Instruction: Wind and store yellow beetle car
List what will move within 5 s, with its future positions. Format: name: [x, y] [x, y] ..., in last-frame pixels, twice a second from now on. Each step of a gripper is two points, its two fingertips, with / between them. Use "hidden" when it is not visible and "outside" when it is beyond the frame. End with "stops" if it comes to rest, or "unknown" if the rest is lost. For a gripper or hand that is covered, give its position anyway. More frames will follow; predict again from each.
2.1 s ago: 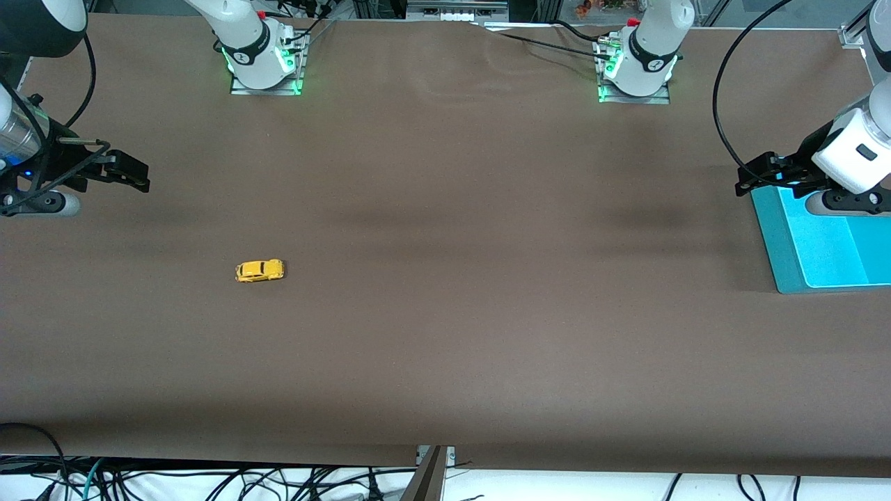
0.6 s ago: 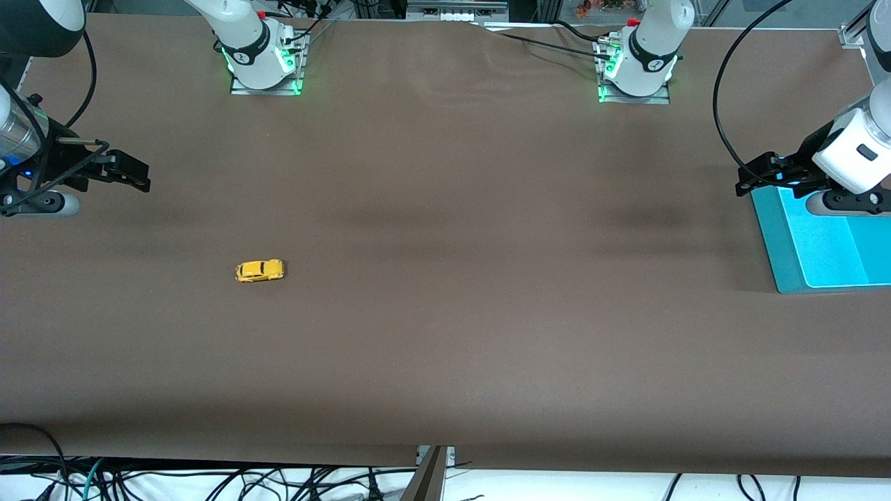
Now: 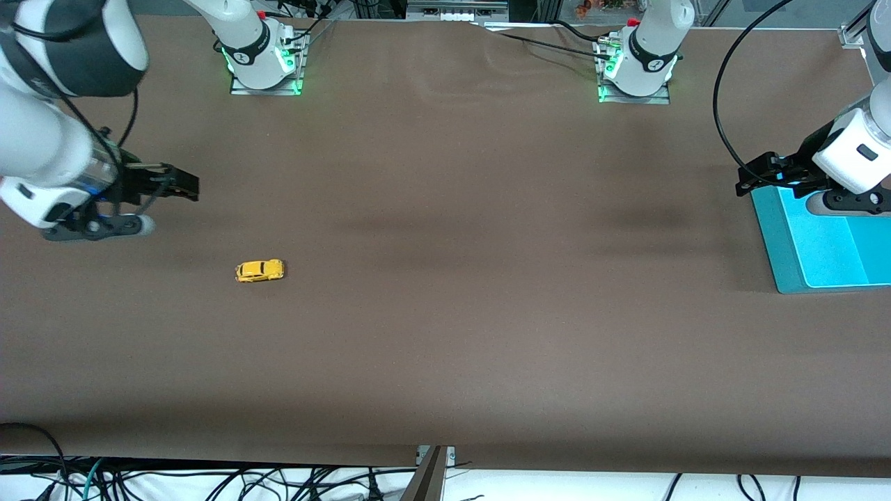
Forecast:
yellow toy beetle car: [260, 270] [260, 270] [260, 270] [260, 270] [260, 270] [260, 270] [259, 272] [216, 277] [191, 278] [215, 277] [367, 276]
robot's right gripper: [140, 199]/[193, 195] [187, 227]/[227, 202] [226, 279]/[242, 240] [247, 288]/[252, 250] [247, 289]/[248, 253] [249, 285]/[249, 263] [249, 281]/[249, 267] [205, 285]/[206, 271] [157, 285]/[160, 271] [162, 290]/[166, 263] [141, 303]/[150, 267]

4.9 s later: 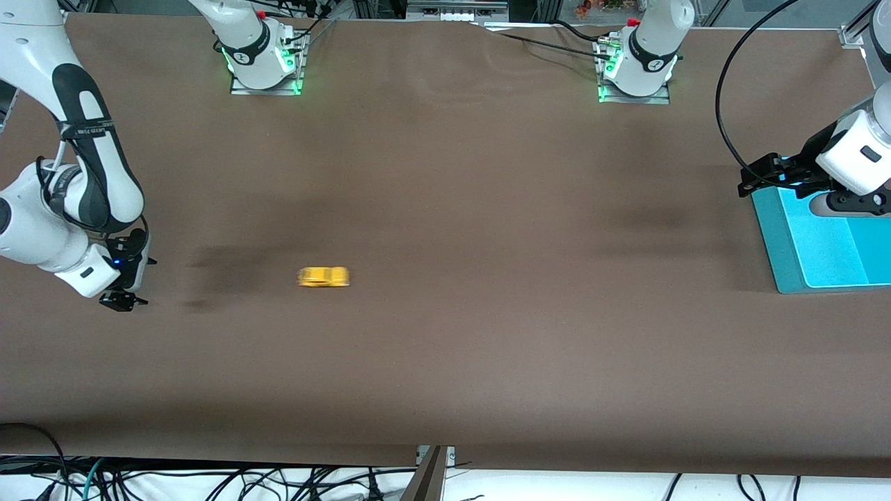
yellow toy beetle car: [324, 277] [553, 274] [631, 273] [703, 271] [743, 270] stops
robot's right gripper: [143, 302]/[151, 265] [133, 300]/[152, 263] [130, 291]/[158, 256] [136, 278]/[172, 250] [128, 240]/[173, 225] [114, 210]/[162, 197] [67, 204]/[124, 196] [34, 192]/[97, 186] [35, 171]/[96, 170] [52, 167]/[109, 167] [55, 167]/[111, 167]

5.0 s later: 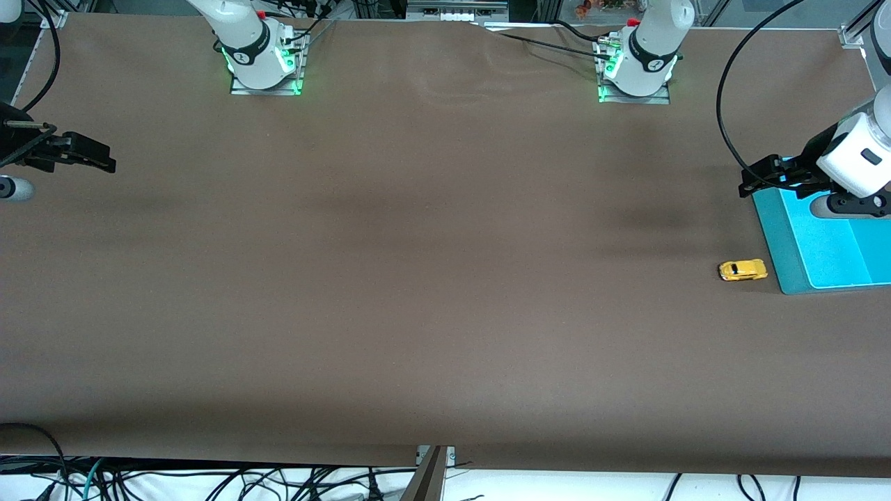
yellow toy beetle car: [743, 270] [743, 270] [743, 270] [743, 270] [743, 270] [743, 270] [743, 270] [743, 270] [743, 270] [748, 266] [792, 230]
robot's left gripper: [743, 192]/[796, 192] [743, 192]/[796, 192] [744, 192]/[796, 192] [737, 193]/[788, 194] [755, 213]/[798, 231] [745, 236]/[770, 268] [731, 243]/[745, 278] [740, 243]/[754, 277] [741, 253]/[752, 283] [745, 260]/[752, 277] [789, 216]/[794, 235]

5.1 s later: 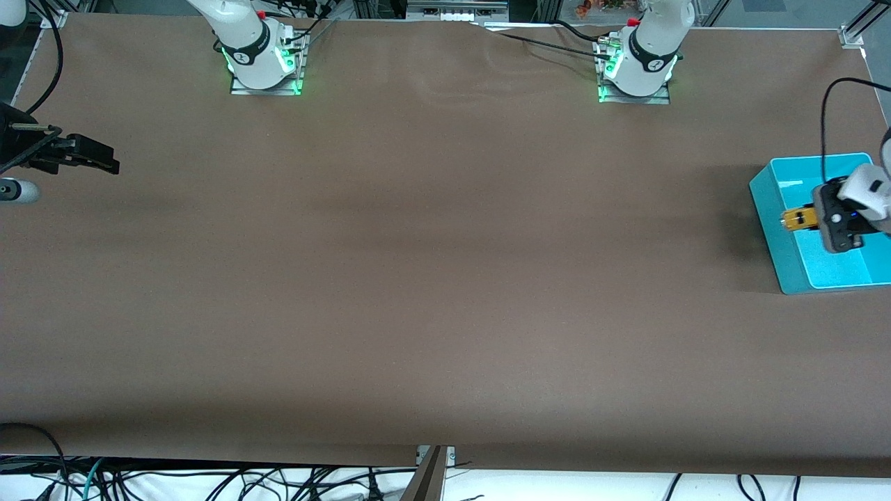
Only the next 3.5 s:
yellow toy beetle car: [806, 218] [833, 206] [811, 207] stops
robot's left gripper: [813, 206]/[818, 226] [839, 197]/[844, 215] [812, 200]/[816, 216] [829, 193]/[838, 230] [881, 179]/outside [790, 177]/[836, 211] [729, 180]/[784, 189] [728, 187]/[782, 187]

